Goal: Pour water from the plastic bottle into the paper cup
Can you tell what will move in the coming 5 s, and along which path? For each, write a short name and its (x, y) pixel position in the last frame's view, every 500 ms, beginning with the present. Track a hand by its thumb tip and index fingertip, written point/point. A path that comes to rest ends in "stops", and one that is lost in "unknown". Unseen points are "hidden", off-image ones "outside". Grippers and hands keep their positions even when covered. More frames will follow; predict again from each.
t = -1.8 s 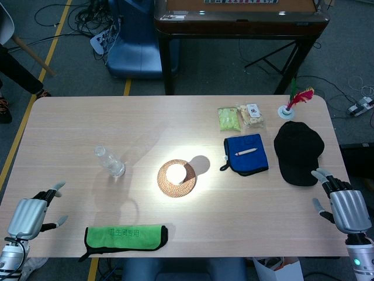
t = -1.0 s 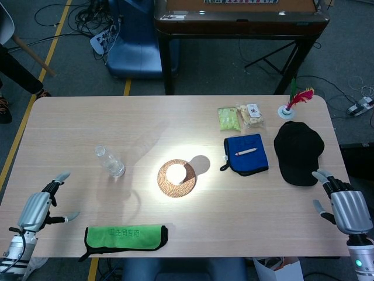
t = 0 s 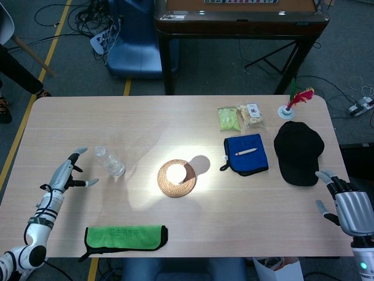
clear plastic bottle: (111, 162) (111, 162) (112, 162) (115, 163) (116, 163) (117, 164) (117, 164) (117, 163) (124, 164) (134, 165) (145, 166)
left robot hand: (98, 180)/(88, 148) (109, 175)/(99, 145) (120, 172)/(110, 142) (123, 172)/(115, 142) (126, 171)/(118, 145) (127, 171)/(122, 153) (128, 169)/(123, 157) (129, 167)/(123, 155) (133, 173)/(128, 155) (141, 175)/(138, 158) (150, 176)/(150, 159)

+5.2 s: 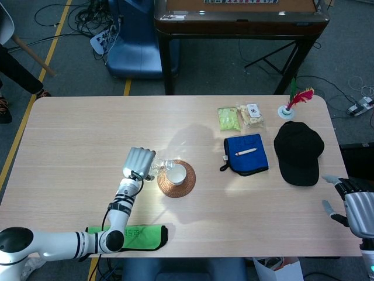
clear plastic bottle: (150, 167) (149, 167) (145, 166) (142, 165) (137, 163) (135, 163) (134, 163) (136, 163) (135, 163) (137, 164) (139, 166)
left robot hand: (154, 177)/(155, 159) (154, 177)/(157, 159) (151, 175)/(155, 158) (148, 174)/(153, 158) (143, 172)/(149, 158) (140, 171)/(146, 157) (139, 171)/(144, 158) (141, 172)/(146, 158) (140, 172)/(146, 158) (142, 172)/(147, 159) (144, 175)/(150, 160)

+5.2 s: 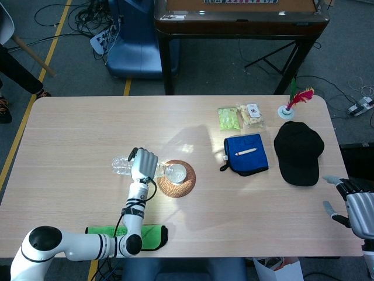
clear plastic bottle: (140, 167) (143, 169) (138, 163) (124, 159) (109, 160) (107, 166) (107, 167) stops
left robot hand: (144, 176)/(151, 161) (149, 178)/(153, 161) (148, 172)/(144, 155) (137, 164)/(127, 150) (123, 160)/(111, 149) (120, 165)/(109, 155) (120, 168)/(109, 155) (121, 172)/(108, 151) (116, 176)/(99, 147) (103, 184)/(88, 153) (89, 199)/(80, 169)
right robot hand: (324, 201)/(323, 177) (324, 201)/(322, 177) (322, 201)/(321, 178) (321, 201)/(319, 178) (320, 201)/(317, 177) (320, 201)/(317, 177) (320, 201)/(317, 177) (320, 202)/(317, 178) (319, 202)/(316, 178) (318, 203)/(315, 179) (317, 203)/(313, 180)

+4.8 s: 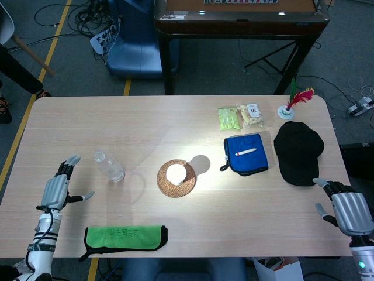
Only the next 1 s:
left robot hand: (94, 192)/(80, 157) (82, 208)/(81, 186) (80, 218)/(74, 208)

